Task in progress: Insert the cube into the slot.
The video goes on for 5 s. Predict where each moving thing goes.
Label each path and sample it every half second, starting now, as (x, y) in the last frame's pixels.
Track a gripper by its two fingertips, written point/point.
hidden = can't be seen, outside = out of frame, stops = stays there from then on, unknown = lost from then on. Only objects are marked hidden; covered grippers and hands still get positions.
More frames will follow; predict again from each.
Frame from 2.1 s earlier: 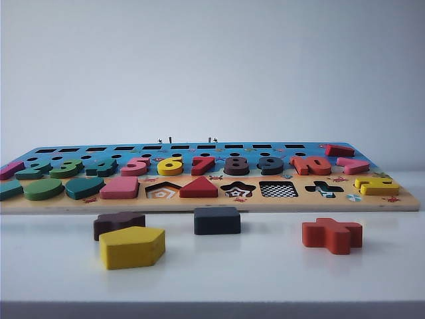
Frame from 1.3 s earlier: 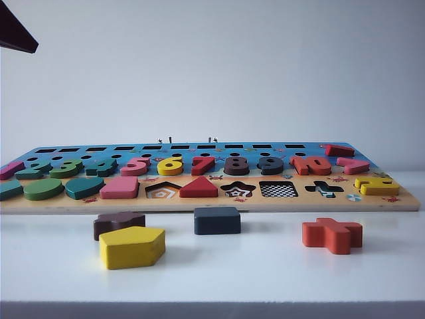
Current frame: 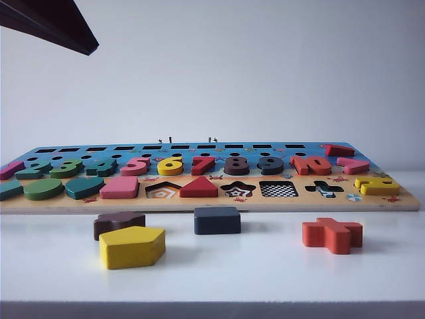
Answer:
dark blue square block: (217, 221) (217, 221) (217, 221) (217, 221) (217, 221) (218, 220) (219, 217) (249, 132) (269, 94) (272, 125) (275, 156)
robot's left gripper: (74, 48)/(74, 48) (89, 37)/(89, 37) (81, 38)/(81, 38) (89, 29)/(89, 29) (66, 52)/(66, 52) (72, 44)/(72, 44) (72, 44)/(72, 44) (72, 44)/(72, 44) (80, 34)/(80, 34) (88, 25)/(88, 25) (96, 36)/(96, 36)
robot's right gripper: outside (288, 36)/(290, 61) (240, 146)/(241, 141) (219, 180)/(223, 169) (220, 201)/(224, 187) (220, 206)/(222, 195) (221, 203)/(224, 195) (246, 103)/(271, 107) (257, 81)/(287, 89) (259, 121)/(289, 126) (264, 145)/(294, 148)

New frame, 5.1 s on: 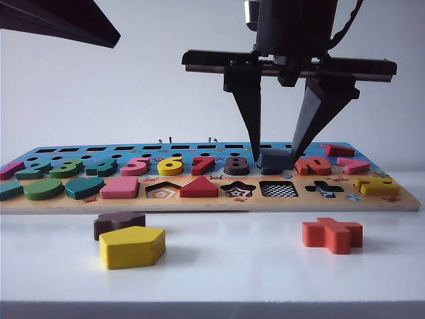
dark blue square block: (275, 159) (277, 173) (280, 182) (280, 185) stops
robot's right gripper: (264, 145)/(294, 148) (266, 162)/(297, 164) (268, 166)/(299, 168) (269, 171)/(299, 172) (269, 172)/(299, 173) (266, 172)/(301, 173) (264, 173)/(301, 174) (256, 160)/(299, 164) (255, 149)/(297, 154) (252, 122)/(253, 123) (245, 48)/(246, 48)

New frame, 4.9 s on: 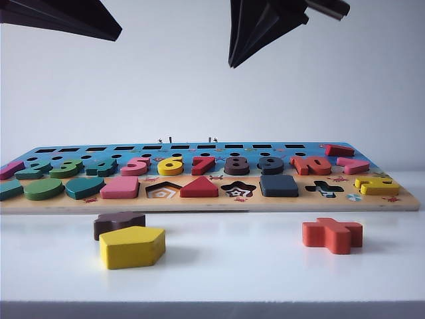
robot's left gripper: (99, 34)/(99, 34) (74, 19)/(74, 19) (8, 1)/(8, 1) outside outside outside outside stops
robot's right gripper: (240, 58)/(241, 58) (301, 20)/(301, 20) (409, 15)/(410, 15) outside outside outside outside outside outside outside outside

